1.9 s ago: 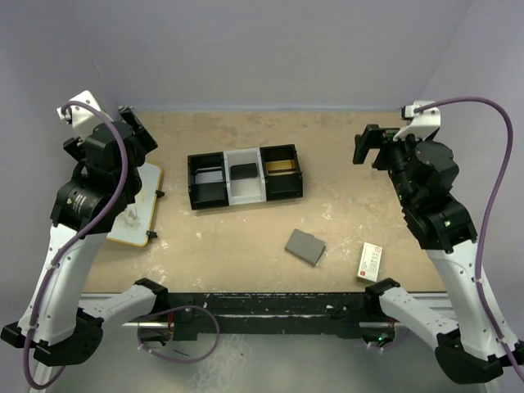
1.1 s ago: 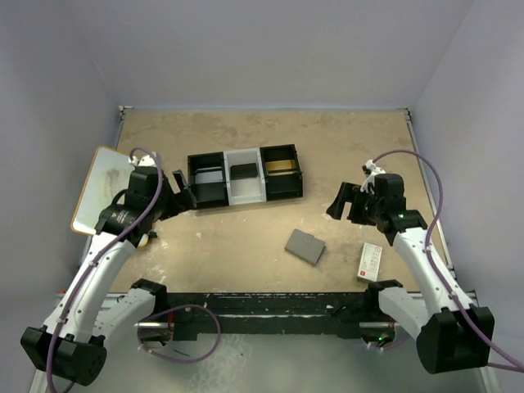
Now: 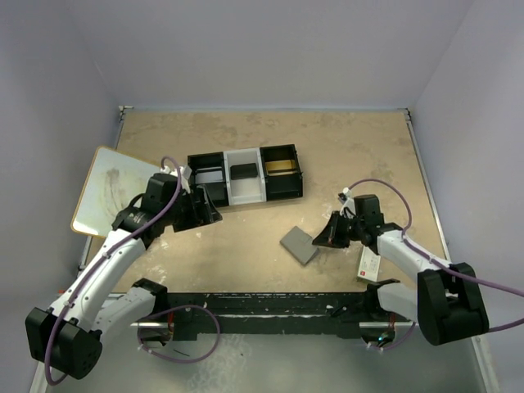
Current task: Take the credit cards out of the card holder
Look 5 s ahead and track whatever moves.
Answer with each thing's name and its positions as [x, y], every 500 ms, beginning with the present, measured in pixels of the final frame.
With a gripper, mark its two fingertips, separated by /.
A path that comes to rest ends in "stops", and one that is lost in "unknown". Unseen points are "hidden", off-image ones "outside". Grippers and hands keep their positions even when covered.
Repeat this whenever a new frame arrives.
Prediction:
grey card holder: [300, 245] [305, 229] [309, 217] [303, 220] [267, 239] hidden [265, 231] [263, 238] [266, 243] stops
robot's left gripper: [200, 223]/[221, 217] [202, 224]/[223, 218] [195, 214]/[216, 207] [190, 212]/[210, 204] [171, 215]/[192, 203] [159, 216]/[180, 202] [162, 217]/[182, 202] [142, 219]/[161, 201] [158, 216]/[178, 200] [207, 221]/[225, 213] [246, 243]/[264, 243]
robot's right gripper: [314, 242]/[314, 242] [315, 225]/[315, 225] [320, 214]/[320, 214] [311, 216]/[311, 216] [275, 235]/[275, 235] [277, 236]/[277, 236] [280, 231]/[280, 231] [263, 245]/[263, 245] [242, 229]/[257, 224] [272, 234]/[283, 234] [271, 240]/[278, 240]

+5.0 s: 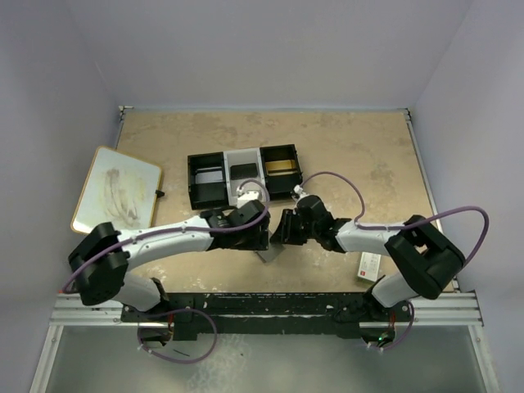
grey card holder: [267, 244] [266, 246] [265, 246] [263, 248] [261, 250] stops
robot's left gripper: [249, 244]/[267, 245] [251, 243]/[268, 245] [251, 242]/[265, 244] [257, 243]/[262, 244] [256, 244]/[257, 244] [254, 243]/[259, 244] [248, 248]/[261, 252] [254, 251]/[255, 252] [253, 246]/[262, 250] [239, 249]/[262, 248] [242, 255]/[265, 250]
robot's right gripper: [271, 240]/[278, 241] [272, 243]/[277, 244] [272, 243]/[277, 245] [271, 243]/[276, 245] [270, 243]/[275, 244] [266, 249]/[274, 250] [267, 250]/[272, 250] [266, 249]/[272, 250] [267, 247]/[273, 248] [271, 247]/[278, 248] [273, 248]/[280, 249]

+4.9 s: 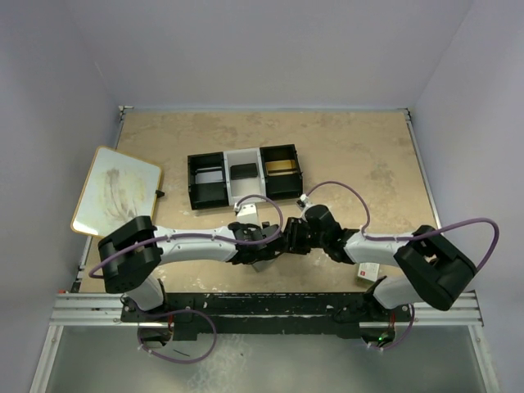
grey card holder: [260, 253] [260, 253] [260, 253] [260, 253] [259, 252] [256, 250] [261, 251] [268, 253] [281, 259] [274, 255] [268, 253]
robot's left gripper: [243, 254]/[266, 250] [242, 254]/[257, 251] [240, 254]/[251, 251] [236, 257]/[242, 256] [240, 258]/[241, 258] [240, 243]/[241, 242] [253, 238]/[254, 237] [263, 240]/[265, 240] [280, 242]/[282, 242] [244, 244]/[245, 244] [231, 248]/[233, 248]
robot's right gripper: [273, 248]/[280, 249] [274, 248]/[281, 249] [275, 250]/[282, 251] [276, 250]/[283, 251] [276, 243]/[284, 243] [269, 242]/[279, 239] [258, 242]/[268, 238] [275, 242]/[282, 242] [301, 241]/[308, 244] [284, 248]/[290, 250] [273, 243]/[280, 245]

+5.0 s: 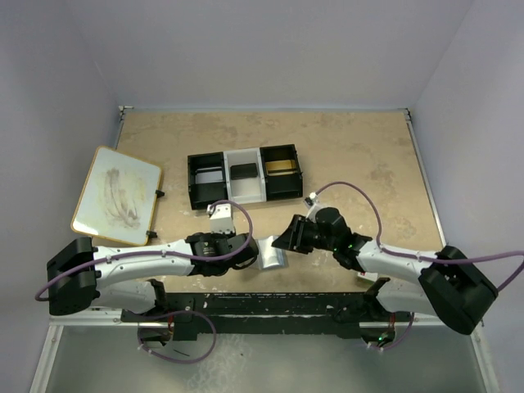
grey card holder: [268, 253] [267, 253] [266, 253] [262, 255] [260, 256] [257, 256] [257, 256] [259, 256] [260, 256] stops
robot's left gripper: [231, 248]/[232, 248] [229, 250]/[230, 249] [229, 250]/[231, 250] [225, 255]/[226, 255] [224, 257]/[225, 257] [218, 255]/[228, 253] [222, 247]/[238, 243] [224, 256]/[237, 252] [229, 254]/[232, 253] [233, 253]/[234, 253] [234, 253]/[235, 253]
robot's right gripper: [273, 244]/[280, 245] [268, 246]/[275, 247] [260, 243]/[266, 243] [251, 251]/[258, 252] [240, 256]/[245, 256] [245, 253]/[247, 253] [246, 252]/[248, 253] [247, 251]/[250, 252] [262, 239]/[269, 240] [272, 247]/[280, 248] [271, 247]/[276, 247]

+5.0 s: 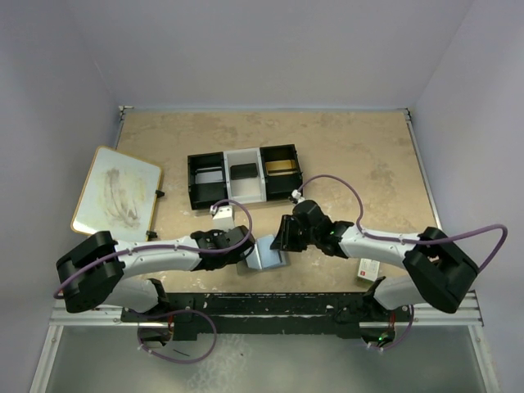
robot's left gripper: [234, 253]/[235, 253] [234, 253]/[235, 252] [234, 253]/[235, 253] [234, 253]/[235, 253] [234, 252]/[236, 252] [235, 250]/[237, 250] [229, 248]/[235, 247] [228, 247]/[237, 245] [236, 247]/[249, 245] [240, 251]/[245, 250] [241, 252]/[244, 252]
robot's right gripper: [271, 247]/[276, 248] [266, 247]/[270, 247] [260, 246]/[264, 247] [255, 248]/[260, 249] [251, 250]/[256, 251] [245, 249]/[252, 250] [242, 248]/[249, 249] [250, 248]/[252, 249] [271, 241]/[275, 242] [278, 244]/[283, 245] [281, 245]/[287, 245]

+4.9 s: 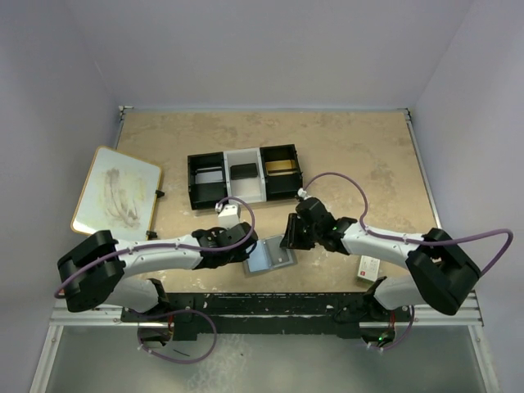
robot's left gripper: [241, 252]/[244, 251] [241, 253]/[243, 253] [241, 253]/[243, 253] [242, 252]/[243, 252] [242, 252]/[243, 252] [242, 253]/[243, 253] [241, 253]/[242, 253] [242, 253]/[243, 253] [242, 253]/[243, 253] [242, 252]/[244, 252] [239, 242]/[250, 240]
robot's right gripper: [281, 245]/[287, 245] [280, 245]/[286, 245] [280, 246]/[287, 247] [280, 246]/[287, 247] [280, 247]/[287, 248] [278, 249]/[284, 250] [272, 249]/[278, 250] [269, 252]/[274, 253] [265, 253]/[270, 254] [260, 249]/[267, 251] [266, 241]/[274, 242]

